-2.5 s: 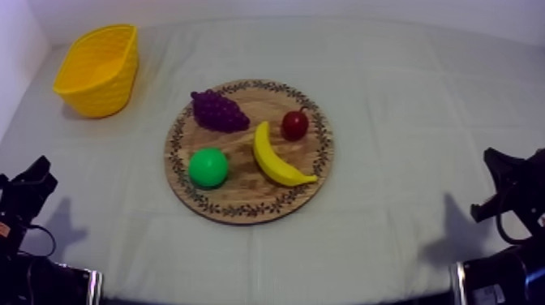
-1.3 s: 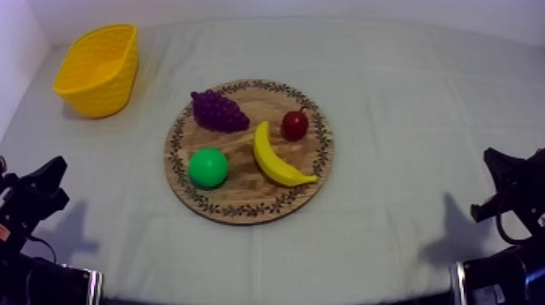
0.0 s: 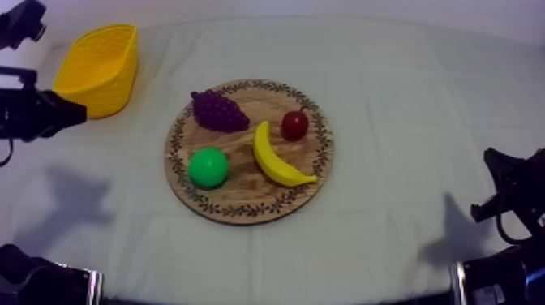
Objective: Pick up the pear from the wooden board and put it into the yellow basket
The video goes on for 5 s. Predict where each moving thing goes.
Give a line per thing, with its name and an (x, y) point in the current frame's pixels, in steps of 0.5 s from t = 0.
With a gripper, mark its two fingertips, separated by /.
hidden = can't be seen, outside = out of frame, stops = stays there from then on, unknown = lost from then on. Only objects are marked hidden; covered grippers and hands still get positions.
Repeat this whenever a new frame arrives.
green ball: (209, 168) (209, 168) (209, 168) (209, 168) (209, 168) (209, 168) (209, 168) (209, 168) (209, 168) (209, 166) (207, 154)
robot's left gripper: (83, 120)/(83, 120) (134, 91)/(134, 91) (192, 97)/(192, 97) (178, 99)/(179, 99) (163, 103)/(200, 103) (149, 111)/(217, 111) (151, 134)/(211, 139) (167, 160)/(222, 172) (179, 168)/(231, 183) (186, 171)/(224, 181) (186, 160)/(223, 168)

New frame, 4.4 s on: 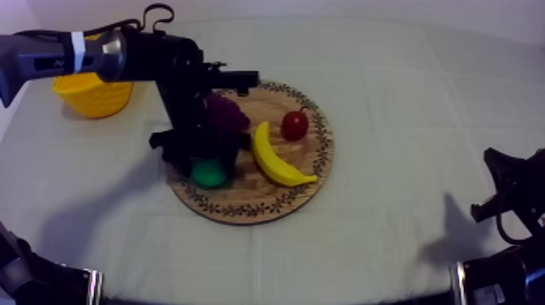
green ball: (209, 168) (209, 160) (198, 127) (181, 82) (166, 57) (123, 42) (93, 30) (74, 22) (79, 36) (90, 58) (95, 67)
robot's left gripper: (186, 171)/(225, 181) (187, 164)/(223, 173) (177, 136)/(215, 144) (158, 92)/(200, 95) (145, 74)/(186, 75) (103, 58)/(139, 53) (75, 44)/(107, 36) (60, 38)/(90, 27) (66, 51)/(94, 40) (80, 76)/(107, 66) (83, 81)/(112, 71)

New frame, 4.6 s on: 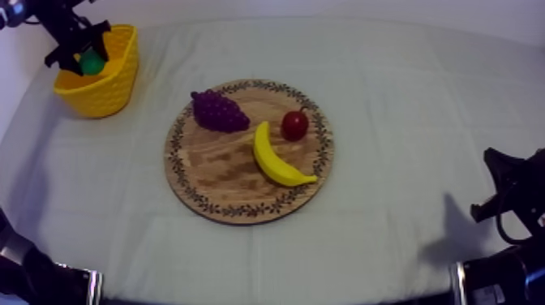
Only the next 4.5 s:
green ball: (92, 62) (96, 68) (100, 73) (104, 78) stops
robot's left gripper: (81, 78)/(108, 68) (81, 81)/(115, 69) (75, 80)/(116, 66) (61, 63)/(104, 47) (39, 53)/(82, 34) (24, 63)/(58, 49) (13, 89)/(37, 80) (24, 123)/(39, 118) (49, 162)/(50, 161) (49, 170)/(49, 170)

